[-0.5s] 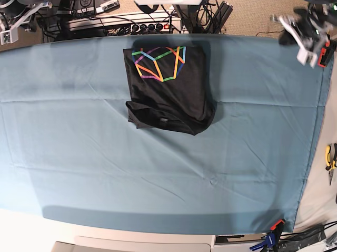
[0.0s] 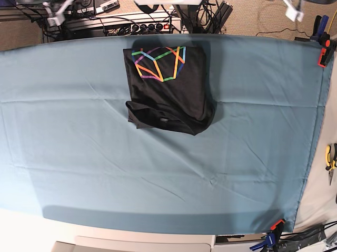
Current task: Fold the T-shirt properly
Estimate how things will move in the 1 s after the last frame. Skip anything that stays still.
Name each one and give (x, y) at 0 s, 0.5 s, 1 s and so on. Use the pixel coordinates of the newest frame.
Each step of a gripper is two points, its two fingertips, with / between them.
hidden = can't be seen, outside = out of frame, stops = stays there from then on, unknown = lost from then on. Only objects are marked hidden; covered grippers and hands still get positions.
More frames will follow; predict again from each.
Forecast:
robot's left gripper: outside outside (228, 1)/(228, 1)
robot's right gripper: outside (110, 14)/(110, 14) (118, 9)/(118, 9)

